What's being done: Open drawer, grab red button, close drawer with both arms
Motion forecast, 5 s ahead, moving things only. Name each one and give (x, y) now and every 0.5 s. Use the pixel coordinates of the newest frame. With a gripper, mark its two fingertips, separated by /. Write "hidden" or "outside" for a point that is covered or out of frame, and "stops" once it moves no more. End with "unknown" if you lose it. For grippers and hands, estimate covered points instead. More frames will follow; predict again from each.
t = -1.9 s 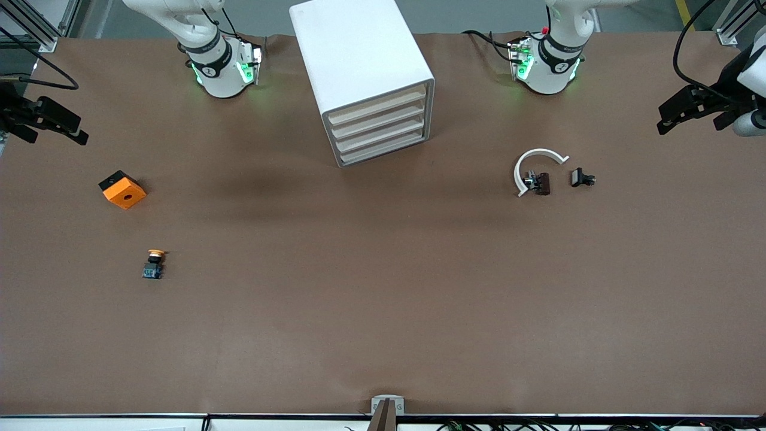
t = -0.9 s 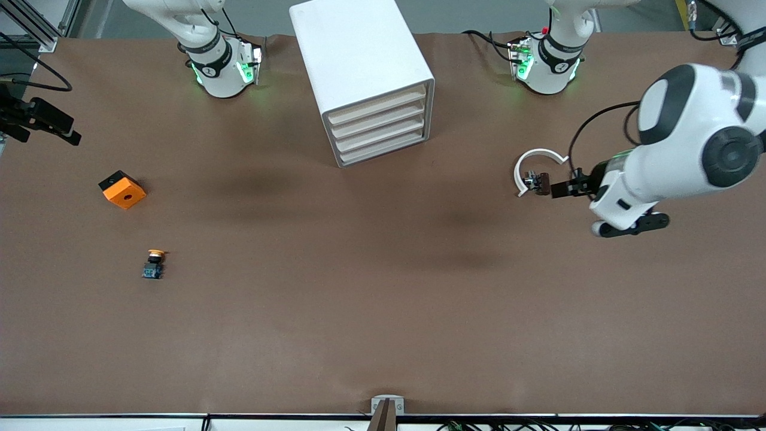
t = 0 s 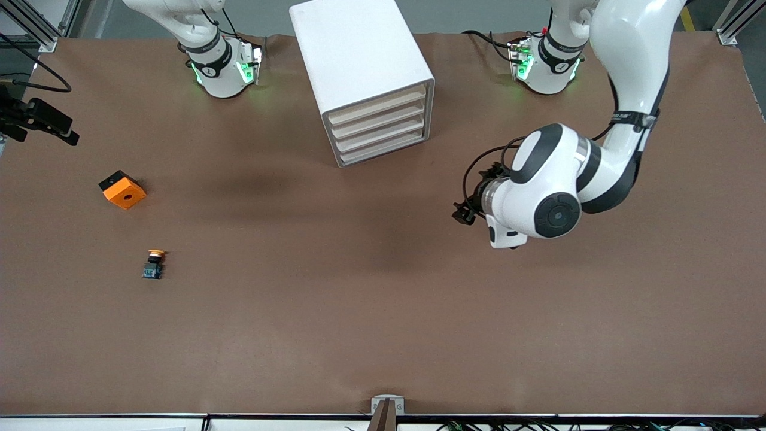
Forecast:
white drawer: (364, 71) (364, 71) (364, 71) (364, 71) (364, 71) (364, 71) (364, 71) (370, 87) (381, 113) (383, 123) (382, 125)
robot's left gripper: (457, 204)/(479, 175) (428, 199)/(442, 167) (405, 175)/(410, 144) (396, 151)/(396, 131) (391, 135)/(390, 120) (388, 127)/(387, 115) (386, 119)/(385, 112) (393, 128)/(393, 125) (405, 152)/(405, 148) (415, 169)/(416, 158) (440, 214)/(445, 182)
robot's right gripper: (27, 138)/(75, 141) (27, 138)/(76, 141) (28, 138)/(77, 141) (29, 138)/(77, 141) (29, 138)/(77, 141) (29, 138)/(77, 141) (29, 138)/(77, 141) (28, 138)/(77, 141) (22, 139)/(71, 142) (35, 166)/(82, 170) (45, 183)/(90, 187)

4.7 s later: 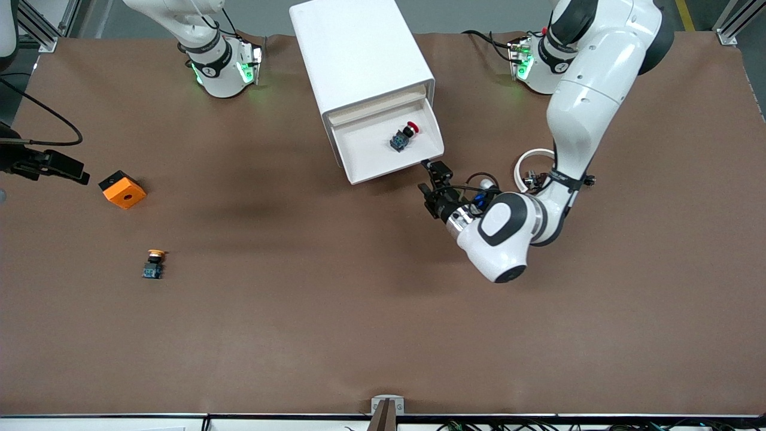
robot's left gripper: (420, 181)/(423, 161) (474, 241)/(481, 204) (516, 289)/(515, 246) (537, 300)/(539, 258) (483, 270)/(501, 237) (473, 259)/(500, 234) (472, 234)/(503, 215) (457, 217)/(487, 201) (444, 206)/(475, 193) stops
robot's right gripper: (40, 176)/(86, 180) (55, 191)/(99, 194) (87, 190)/(129, 198) (184, 169)/(220, 187) (264, 152)/(299, 170) (342, 146)/(372, 168) (368, 146)/(396, 166) (378, 139)/(406, 156) (381, 135)/(409, 153) stops

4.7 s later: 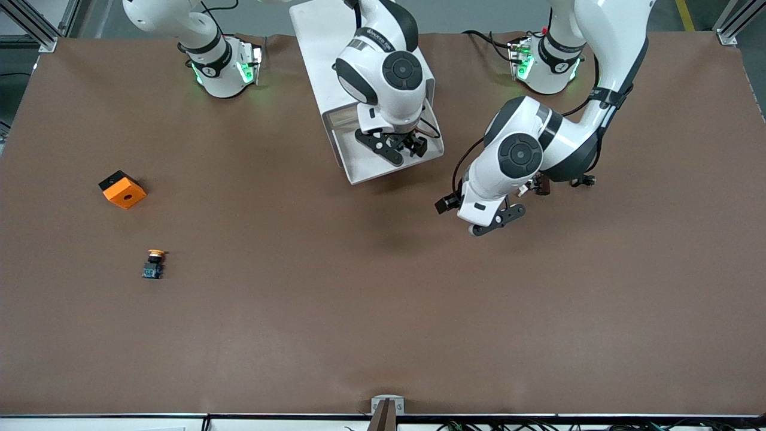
white drawer: (382, 125) (382, 125) (382, 125) (382, 125) (375, 103) (366, 77) (364, 71) stops
red push button: hidden hidden hidden (329, 192) (284, 221) (222, 257) (189, 267) (181, 269) (187, 267) (195, 265) (198, 265)
robot's left gripper: (444, 208)/(475, 193) (450, 206)/(478, 188) (449, 205)/(477, 186) (434, 208)/(460, 188) (396, 185)/(422, 168) (375, 155)/(402, 141) (365, 141)/(393, 128) (383, 186)/(410, 168) (465, 238)/(494, 215) (552, 229)/(588, 207) (592, 206)/(633, 186)
robot's right gripper: (384, 134)/(412, 152) (391, 139)/(408, 150) (395, 148)/(407, 156) (359, 179)/(372, 188) (263, 235)/(278, 241) (208, 271)/(222, 275) (180, 278)/(194, 281) (169, 280)/(183, 281) (180, 277)/(194, 278) (186, 274)/(199, 276) (189, 273)/(202, 275)

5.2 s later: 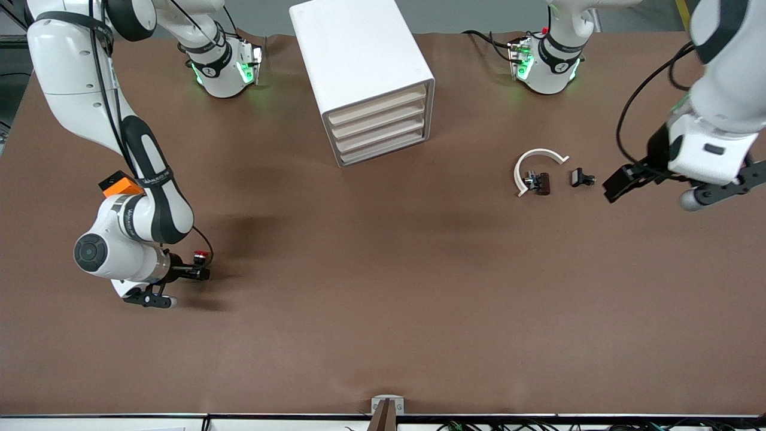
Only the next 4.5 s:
robot's left gripper: (610, 198)/(652, 180) (643, 155)/(691, 148) (636, 129)/(686, 124) stops
robot's right gripper: (186, 273)/(206, 275) (176, 277)/(207, 277) (145, 253)/(180, 253) (98, 210)/(141, 210) (72, 194)/(118, 195) (46, 169)/(95, 172) (36, 140)/(87, 144) (44, 141)/(94, 143) (44, 137)/(94, 139) (43, 136)/(89, 138)

